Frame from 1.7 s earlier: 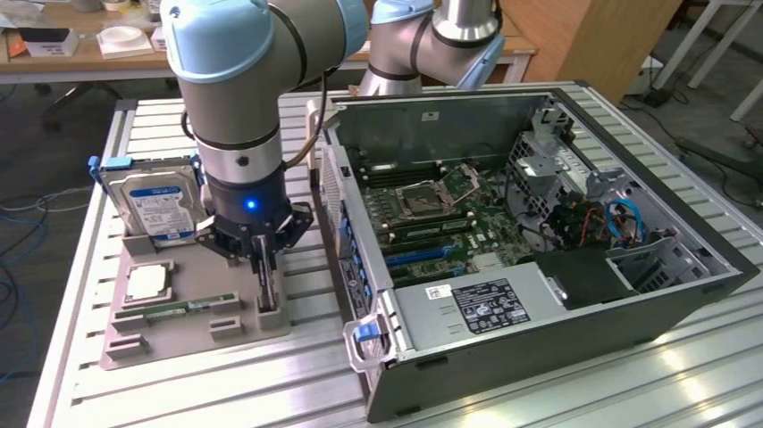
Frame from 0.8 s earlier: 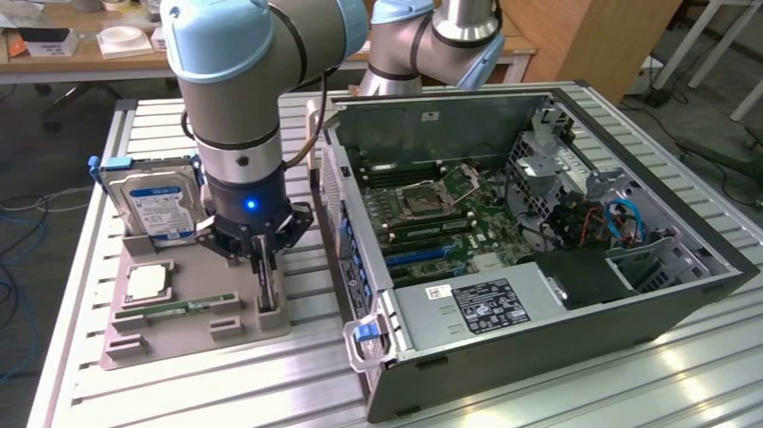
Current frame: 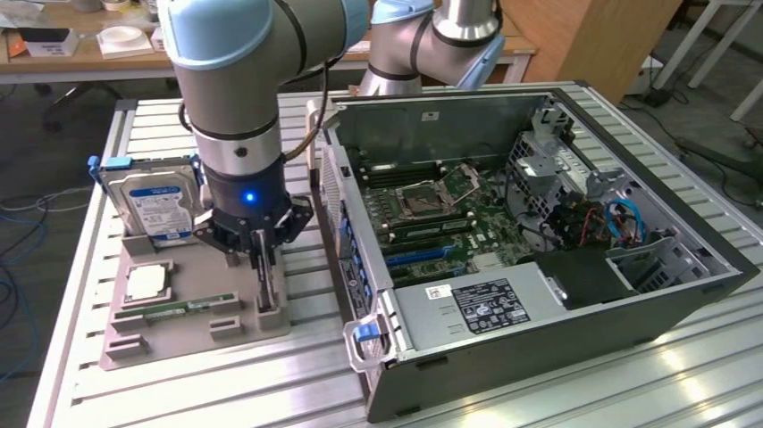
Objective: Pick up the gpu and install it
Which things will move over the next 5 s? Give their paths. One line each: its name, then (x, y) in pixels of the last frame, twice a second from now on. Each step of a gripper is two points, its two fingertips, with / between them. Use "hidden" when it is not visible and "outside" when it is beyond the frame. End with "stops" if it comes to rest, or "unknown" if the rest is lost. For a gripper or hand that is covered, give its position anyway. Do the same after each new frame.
graphics card: (263, 265) (261, 254) (259, 242) (256, 229) (254, 215) (251, 201) (249, 184) (246, 166) (243, 150) (245, 138) (262, 136)
gripper: (270, 265)/(257, 268) (269, 255)/(255, 257) (267, 243)/(252, 246) (265, 232)/(250, 234) (263, 219)/(247, 221) (260, 205)/(245, 207) (258, 190)/(242, 193) (256, 174)/(238, 177) (253, 157)/(235, 160) (255, 148)/(237, 150) (270, 146)/(252, 148)

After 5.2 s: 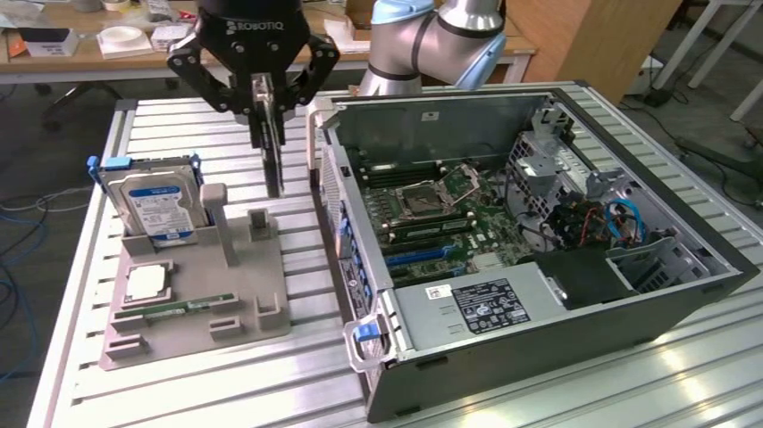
graphics card: (268, 136) (287, 133) (308, 132) (323, 131) (335, 130) (346, 129) (359, 129) (371, 127) (383, 126) (395, 125) (405, 124)
gripper: (276, 145)/(258, 147) (289, 144)/(271, 146) (311, 142)/(294, 144) (324, 140)/(307, 142) (336, 138)/(319, 140) (347, 137)/(330, 139) (359, 136)/(343, 138) (370, 135)/(355, 136) (382, 134)/(366, 135) (393, 133)/(378, 134) (403, 132)/(388, 133)

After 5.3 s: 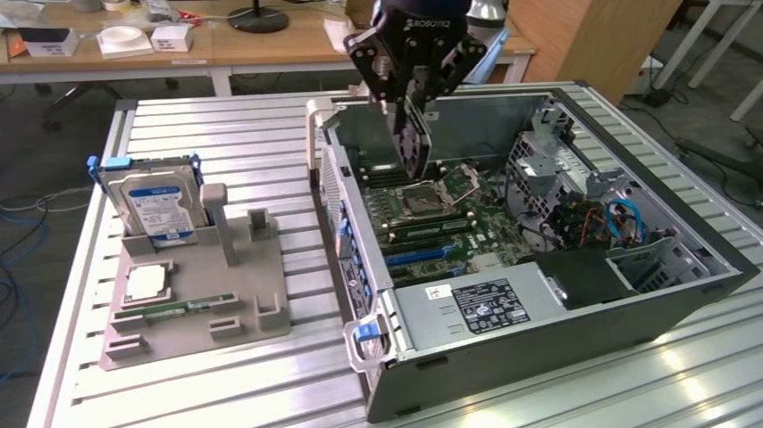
graphics card: (411, 124) (423, 122) (435, 121) (446, 121) (456, 120) (465, 119) (473, 117) (482, 116) (490, 115) (495, 115) (501, 114)
gripper: (410, 131)/(395, 133) (420, 130)/(406, 132) (432, 129)/(417, 130) (444, 128)/(429, 129) (454, 127)/(440, 128) (464, 126)/(451, 127) (475, 125)/(461, 126) (485, 124)/(472, 125) (495, 123)/(482, 124) (505, 122)/(492, 123) (507, 122)/(494, 123)

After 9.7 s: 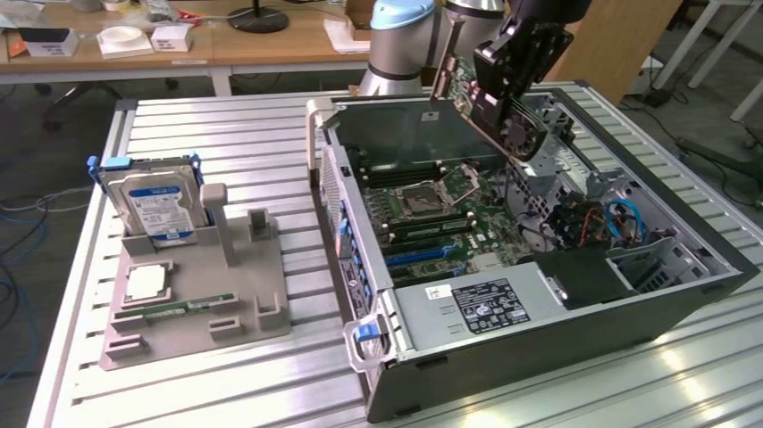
graphics card: (491, 111) (491, 111) (491, 111) (490, 111) (487, 111) (484, 111) (482, 111) (479, 112) stops

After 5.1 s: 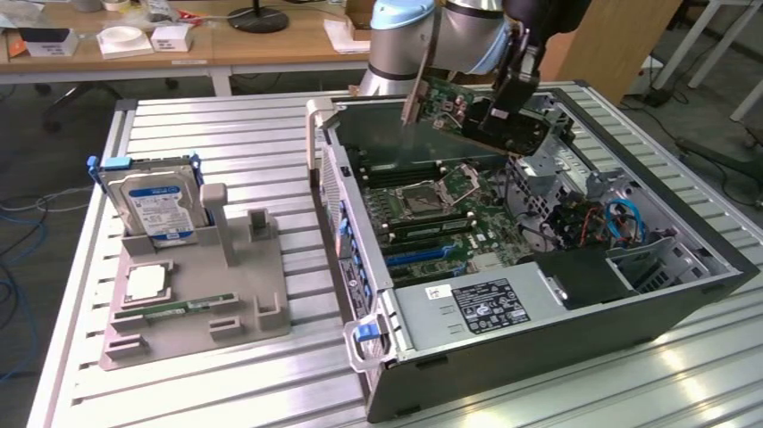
graphics card: (475, 115) (473, 118) (472, 121) (471, 124) (470, 127) (468, 132) (467, 137) (466, 143) (466, 144) (464, 147) (459, 153)
gripper: (490, 124)/(489, 132) (488, 126)/(489, 135) (487, 128)/(489, 137) (485, 130)/(489, 139) (484, 134)/(488, 143) (482, 139)/(487, 147) (480, 142)/(486, 151) (479, 146)/(486, 155) (479, 147)/(486, 156) (479, 149)/(485, 158) (469, 156)/(475, 164)

